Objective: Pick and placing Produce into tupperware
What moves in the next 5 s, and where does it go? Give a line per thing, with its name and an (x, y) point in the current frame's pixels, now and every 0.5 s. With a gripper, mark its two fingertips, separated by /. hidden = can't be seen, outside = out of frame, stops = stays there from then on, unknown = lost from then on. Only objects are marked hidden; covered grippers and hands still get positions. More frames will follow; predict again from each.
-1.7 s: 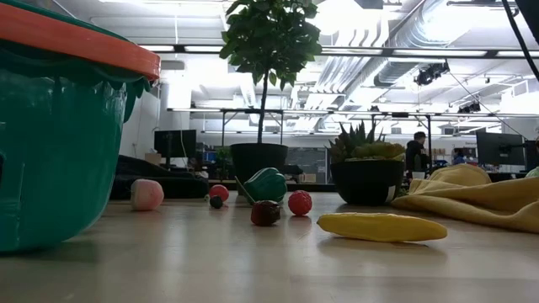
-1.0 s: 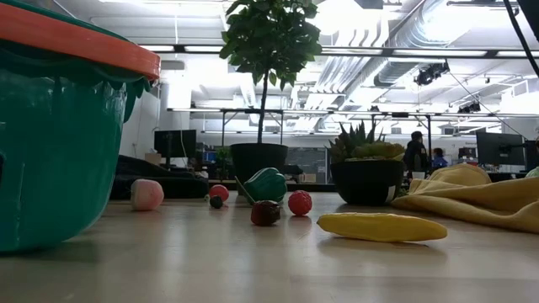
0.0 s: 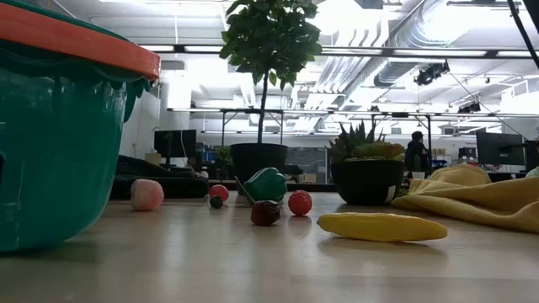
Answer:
robot's left gripper: outside outside (37, 18)/outside (25, 18)/outside (39, 31)/outside outside outside outside stops

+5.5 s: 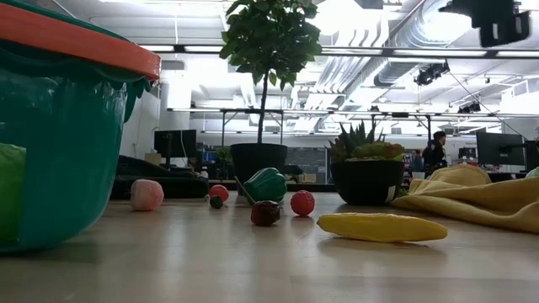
robot's right gripper: outside/(441, 10) (461, 16)/(492, 43) (507, 67)/outside (533, 124)/outside (531, 172)/outside (519, 190)/outside (514, 191)/outside (525, 193)/outside (520, 192)/outside (518, 192)/outside (524, 192)/outside

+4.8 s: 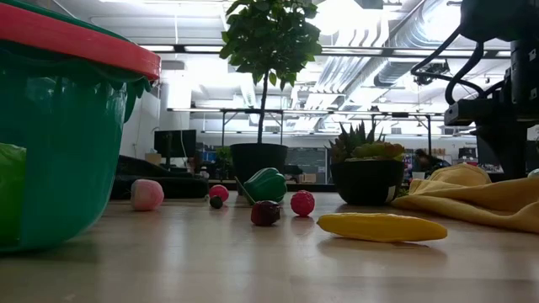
light green toy lettuce: (536, 180) (536, 180) (518, 139) (499, 98) (409, 29) hidden hidden hidden hidden hidden hidden
robot's right gripper: (521, 192)/outside (526, 192)/outside (514, 170)/outside (460, 96)/(500, 106) outside/(402, 29) outside outside outside outside outside outside

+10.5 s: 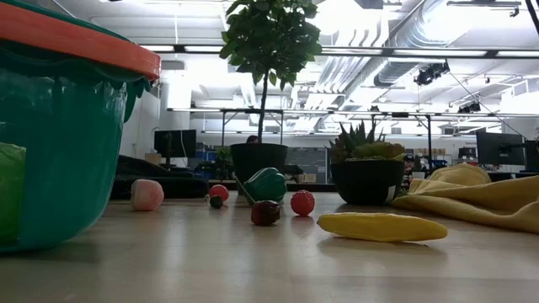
light green toy lettuce: hidden hidden hidden hidden (44, 3) hidden hidden hidden hidden (9, 190) (9, 192)

